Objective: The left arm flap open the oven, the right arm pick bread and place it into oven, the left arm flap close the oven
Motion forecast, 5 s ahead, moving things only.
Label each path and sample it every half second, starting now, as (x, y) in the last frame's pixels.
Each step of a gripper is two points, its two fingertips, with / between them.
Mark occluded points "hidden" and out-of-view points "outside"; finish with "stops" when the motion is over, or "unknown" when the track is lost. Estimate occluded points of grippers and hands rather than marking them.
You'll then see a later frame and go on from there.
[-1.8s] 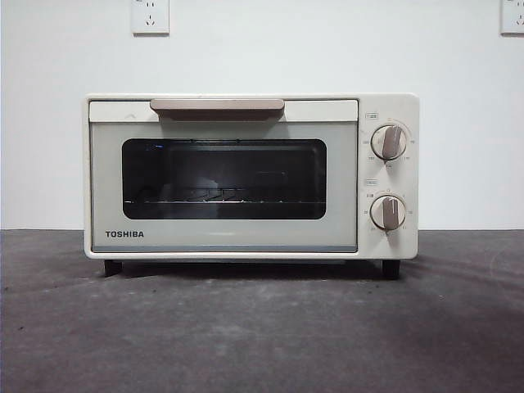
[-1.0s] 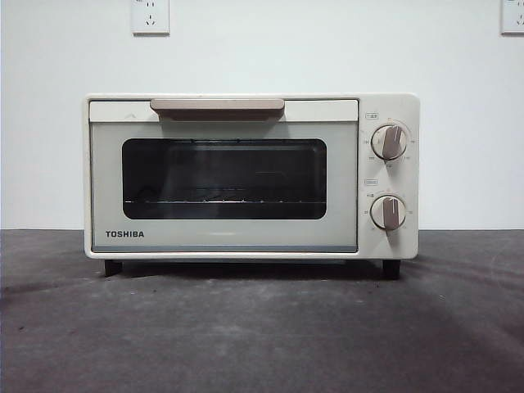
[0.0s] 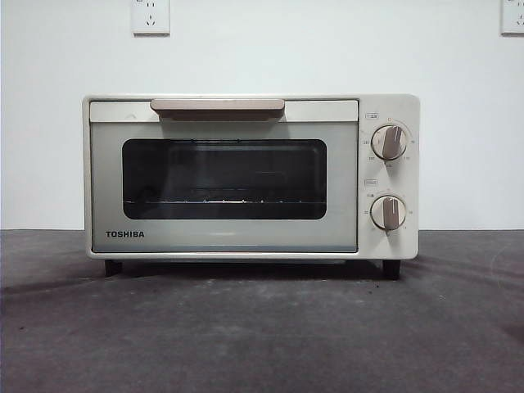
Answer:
left gripper: outside outside outside outside outside outside (79, 4)/(84, 1) (176, 38)/(181, 31) (208, 91)/(215, 86) (205, 101)/(211, 97) (212, 107)/(219, 102)

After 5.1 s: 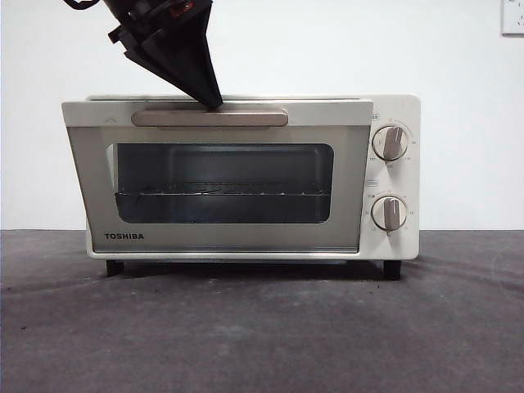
oven door with glass window: (220, 174) (213, 206) (209, 245) (210, 277) stops
golden bread piece: hidden hidden hidden hidden (374, 34) (259, 112) (252, 158) (260, 166) (256, 178) (253, 188) (252, 189)
left gripper: (213, 108)/(220, 103) (181, 182)/(189, 175) (156, 236)/(166, 228) (148, 246)/(160, 239) outside outside outside outside outside outside outside
right gripper: outside outside outside outside (277, 10)/(315, 36) (249, 78)/(281, 97) (249, 135)/(272, 147) (259, 144)/(281, 155) (247, 150)/(292, 167) (234, 148)/(297, 172) (235, 98)/(309, 132)

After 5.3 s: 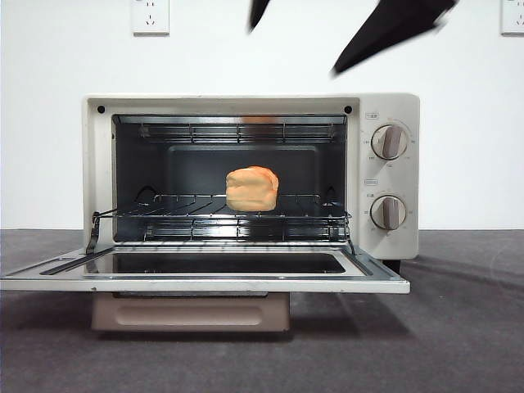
oven door with glass window: (210, 277) (210, 277) (210, 277) (211, 277) (213, 277) (212, 276) (209, 262) (211, 215) (218, 179) (222, 175) (224, 176)
golden bread piece: (252, 189) (252, 189) (252, 189) (253, 189) (254, 189) (254, 189) (254, 186) (255, 178) (256, 174) (257, 178) (257, 183)
left gripper: outside (12, 44)/(25, 40) outside outside outside outside (6, 305)/(13, 299) (33, 239)/(39, 233) (72, 174)/(77, 170) (93, 137)/(97, 133) (98, 89)/(102, 84)

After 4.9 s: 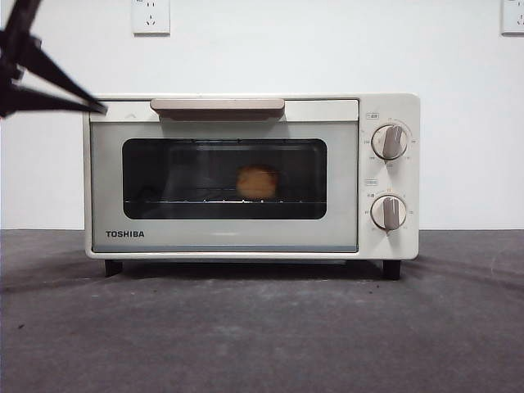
left gripper: (102, 113)/(106, 109) (87, 29)/(90, 24) outside outside outside outside outside outside outside outside outside

